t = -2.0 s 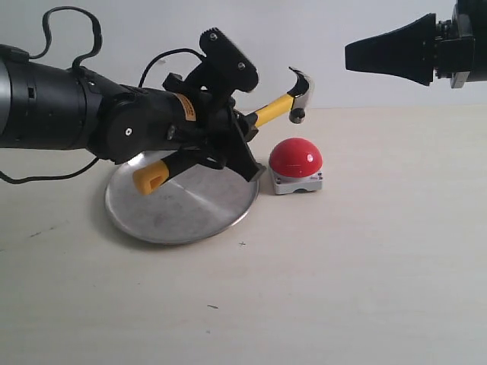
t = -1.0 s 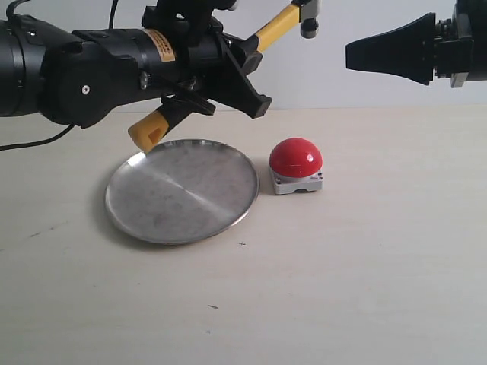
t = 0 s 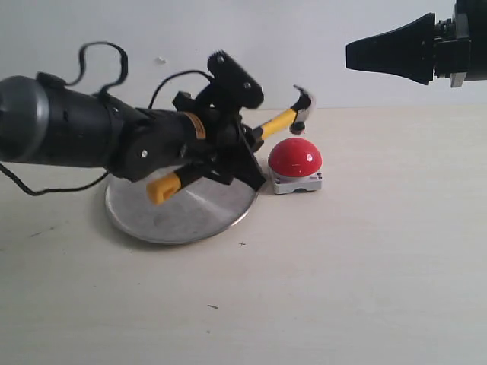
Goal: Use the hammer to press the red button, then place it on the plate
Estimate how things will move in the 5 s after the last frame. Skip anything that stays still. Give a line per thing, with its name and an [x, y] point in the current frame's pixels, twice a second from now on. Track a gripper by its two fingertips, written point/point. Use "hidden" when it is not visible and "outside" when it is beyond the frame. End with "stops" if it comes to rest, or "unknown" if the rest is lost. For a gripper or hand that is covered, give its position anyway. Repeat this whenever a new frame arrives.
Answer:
yellow and black claw hammer: [232, 151] [185, 88] [171, 114] [171, 146] [170, 168] [167, 172] [166, 187] [166, 187] [181, 205] stops
robot's left gripper: [249, 133]/[261, 145] [201, 63]/[218, 69] [155, 89]/[165, 86] [186, 142]/[193, 134] [174, 160]/[182, 154] [173, 160]/[182, 155] [171, 175]/[179, 170] [171, 175]/[179, 170] [168, 166]/[185, 155] [158, 100]/[161, 99] [103, 76]/[103, 76]
robot's right gripper: [341, 56]/[341, 56] [341, 57]/[341, 56] [341, 57]/[341, 56] [341, 57]/[341, 56] [350, 32]/[350, 32] [350, 28]/[350, 28] [349, 27]/[349, 27] [349, 27]/[349, 27] [349, 27]/[349, 27] [349, 25]/[349, 25] [348, 33]/[348, 33]

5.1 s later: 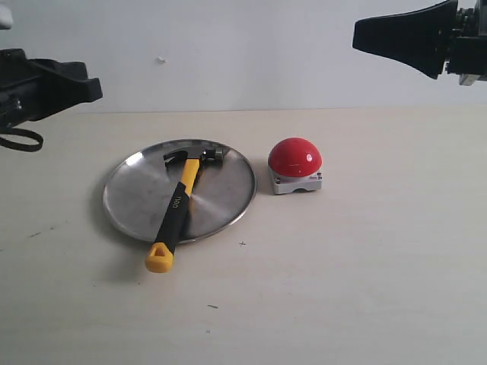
robot's left gripper: [86, 73]/[87, 73] [32, 86]/[33, 86] outside outside outside outside outside outside outside stops
robot's right gripper: [348, 33]/[348, 33] [348, 33]/[348, 33] [348, 33]/[348, 33] [348, 33]/[348, 33] [348, 34]/[348, 34] [348, 34]/[348, 34] [348, 34]/[348, 34] [348, 34]/[348, 34] [348, 34]/[348, 34] [351, 32]/[351, 32] outside

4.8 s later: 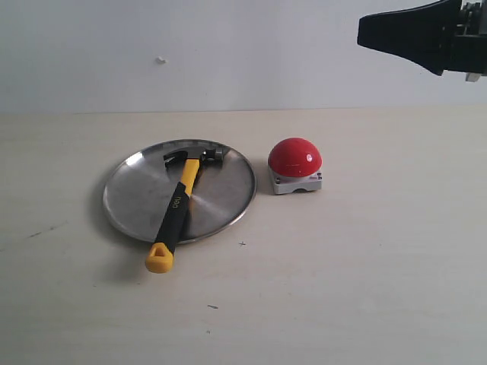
robot's right gripper: [354, 27]/[354, 27] [421, 18]/[421, 17] outside outside outside outside outside outside stops

